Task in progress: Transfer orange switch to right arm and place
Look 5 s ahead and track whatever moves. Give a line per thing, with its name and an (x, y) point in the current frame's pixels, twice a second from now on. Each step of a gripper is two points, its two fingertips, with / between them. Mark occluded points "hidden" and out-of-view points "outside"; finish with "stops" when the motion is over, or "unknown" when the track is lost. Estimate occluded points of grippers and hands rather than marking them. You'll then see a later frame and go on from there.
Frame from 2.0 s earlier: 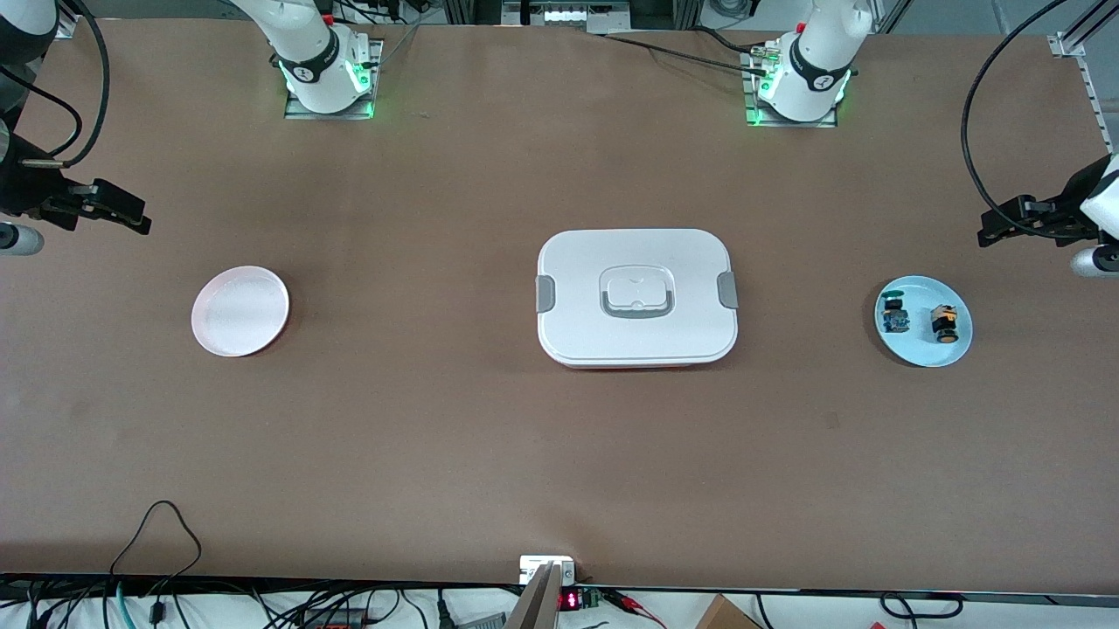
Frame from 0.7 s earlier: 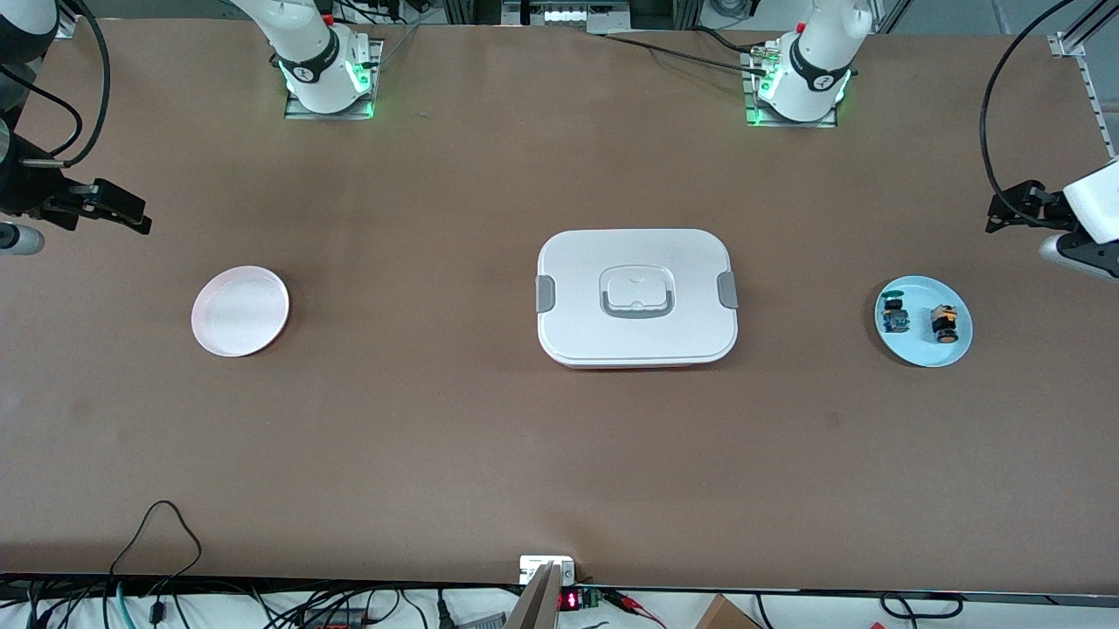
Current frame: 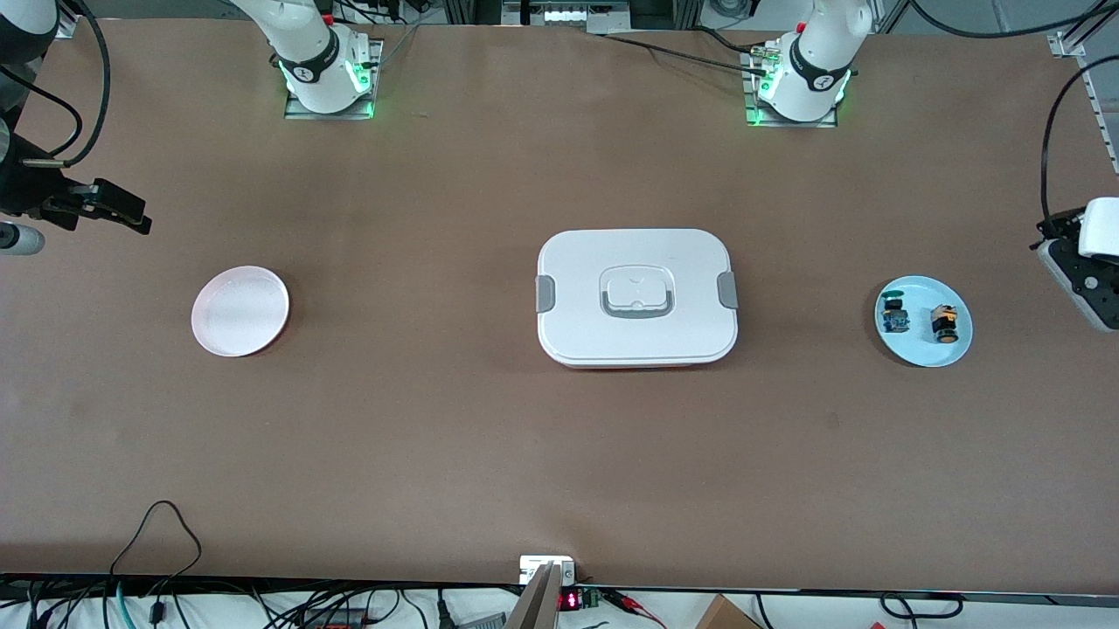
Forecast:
orange and black switch: (944, 323) (944, 323) (944, 323) (944, 323) (944, 323) (944, 323) (944, 323) (942, 322) (902, 311) (816, 292) (656, 264)
robot's left gripper: (1039, 249)/(1077, 300) (1012, 281)/(1023, 332) (988, 292)/(989, 340) (961, 303)/(962, 347) (956, 305)/(955, 348) (950, 304)/(951, 347) (949, 306)/(948, 346) (945, 311)/(943, 343) (929, 297)/(926, 332) (819, 271)/(813, 314) (650, 228)/(640, 278)
robot's right gripper: (80, 227)/(146, 230) (81, 227)/(148, 230) (81, 227)/(147, 230) (81, 227)/(148, 230) (81, 227)/(148, 230) (80, 227)/(146, 230) (79, 227)/(146, 230) (79, 227)/(145, 230) (83, 230)/(149, 233) (105, 249)/(168, 251) (169, 248)/(218, 246)

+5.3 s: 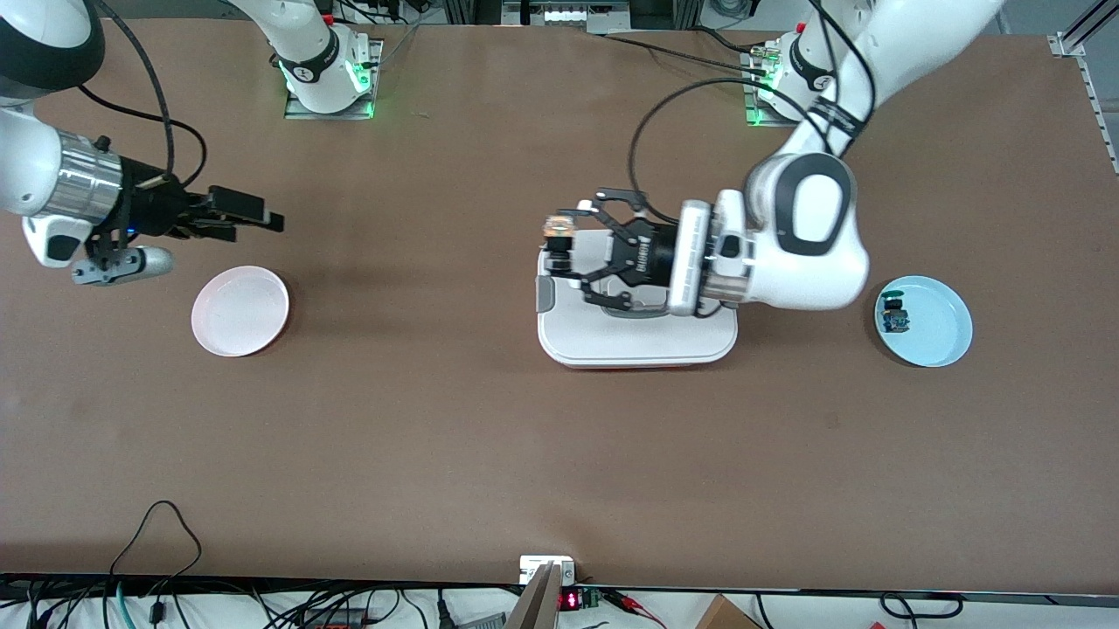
orange and black switch: (558, 246) (493, 237) (456, 225) (451, 225) (436, 219) stops
robot's left gripper: (558, 216)/(552, 270) (488, 207)/(486, 262) (443, 192)/(445, 247) (444, 196)/(447, 251) (421, 185)/(426, 240) stops
robot's right gripper: (232, 238)/(275, 229) (312, 238)/(336, 226) (360, 240)/(357, 237) (389, 233)/(375, 237) (425, 218)/(414, 220) (429, 223)/(419, 227) (435, 214)/(426, 216) (435, 209)/(427, 212) (435, 205)/(422, 209) (437, 201)/(428, 203) (438, 200)/(433, 200)

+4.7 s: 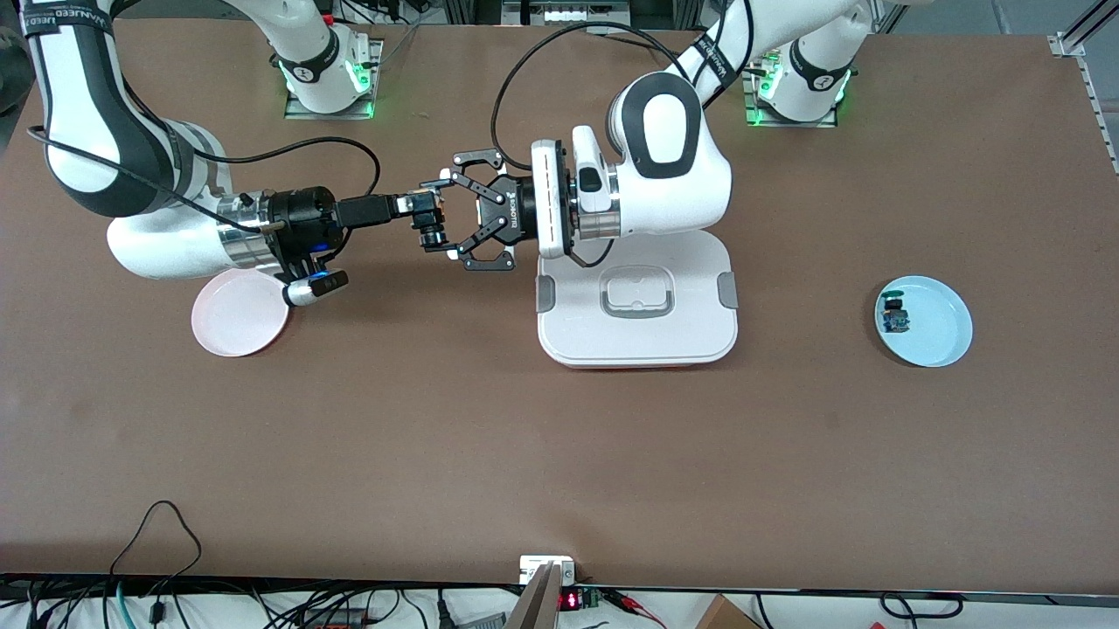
orange and black switch: (428, 220) (428, 220) (425, 224) (415, 223) (385, 231) (346, 233) (308, 236) (274, 248) (243, 267) (226, 280) (228, 287)
robot's left gripper: (419, 192)/(426, 247) (419, 193)/(425, 248) (433, 198)/(444, 271) (575, 280)/(586, 356) (769, 296)/(763, 361) (922, 330)/(933, 394) (1002, 316)/(1017, 381) (1040, 249)/(1072, 320) (975, 158)/(1046, 198) (960, 199)/(1033, 211) (953, 213)/(1022, 220)
robot's right gripper: (438, 200)/(432, 201) (438, 201)/(433, 201) (437, 206)/(432, 206) (433, 206)/(427, 205) (395, 219)/(395, 215) (365, 214)/(371, 208) (313, 222)/(323, 213) (257, 242)/(269, 230) (227, 267)/(238, 253) (210, 284)/(219, 270) (212, 296)/(219, 281)

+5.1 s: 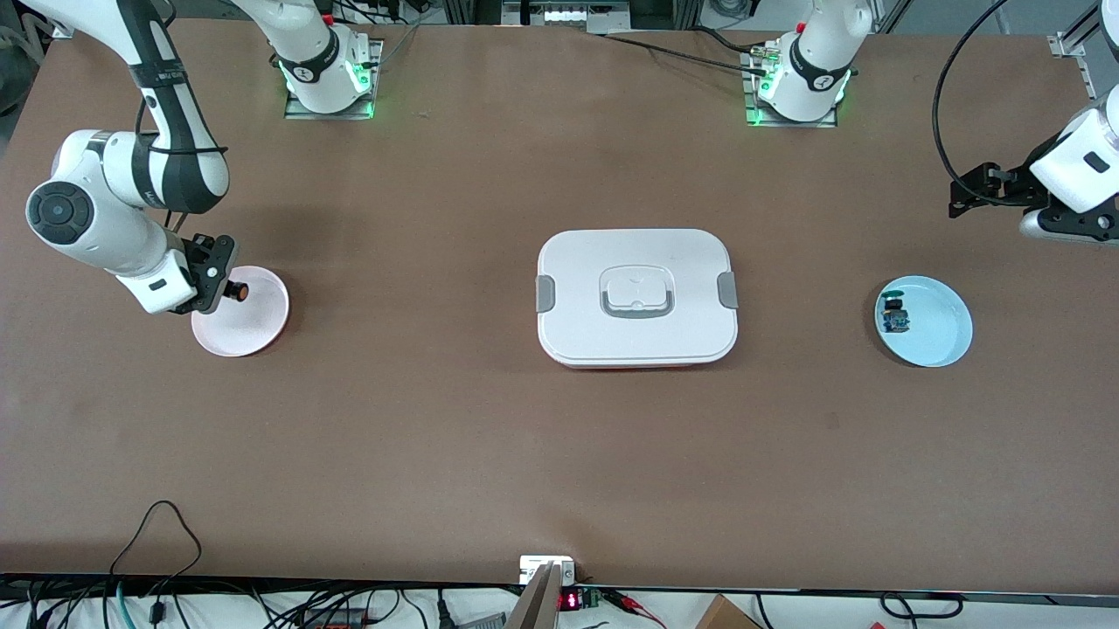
robot's left gripper: (953, 212)/(1022, 218) (953, 199)/(1023, 203) (962, 186)/(1035, 189) (966, 203)/(1038, 206) stops
robot's right gripper: (214, 297)/(220, 282) (218, 304)/(223, 289) (226, 312)/(231, 297) (233, 309)/(238, 295) (230, 315)/(238, 291) (199, 330)/(222, 288) (173, 323)/(214, 289) (184, 277)/(233, 271) (132, 253)/(195, 253) (89, 259)/(157, 262) (92, 248)/(159, 251)

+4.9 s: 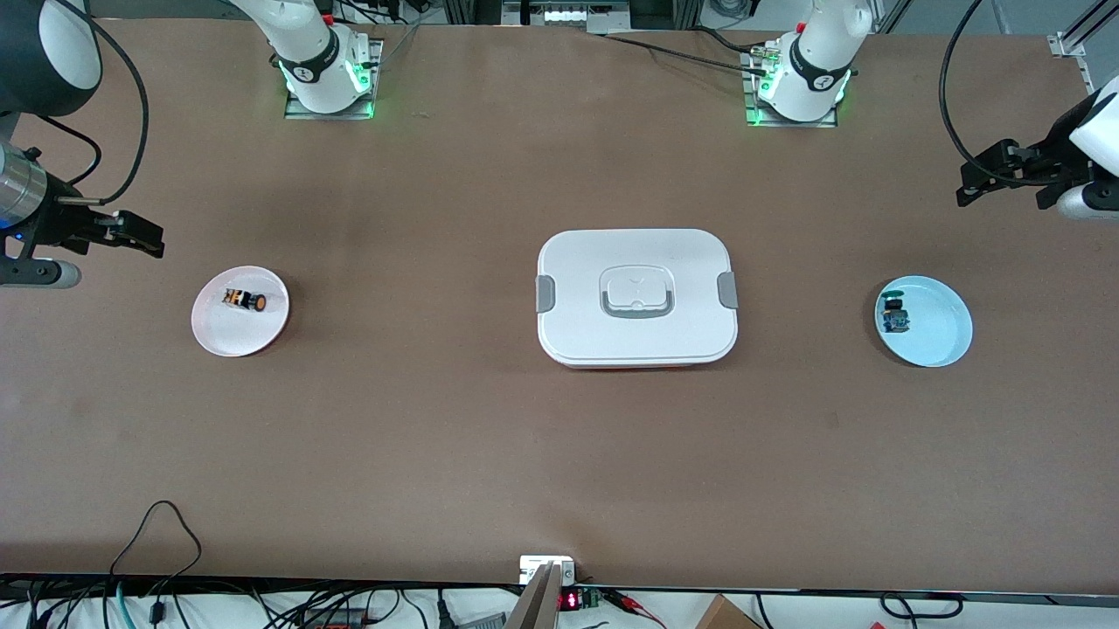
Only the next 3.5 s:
robot's right gripper: (91, 250)/(159, 253) (98, 240)/(164, 243) (96, 238)/(164, 240) (80, 229)/(149, 232) (76, 206)/(145, 208) stops

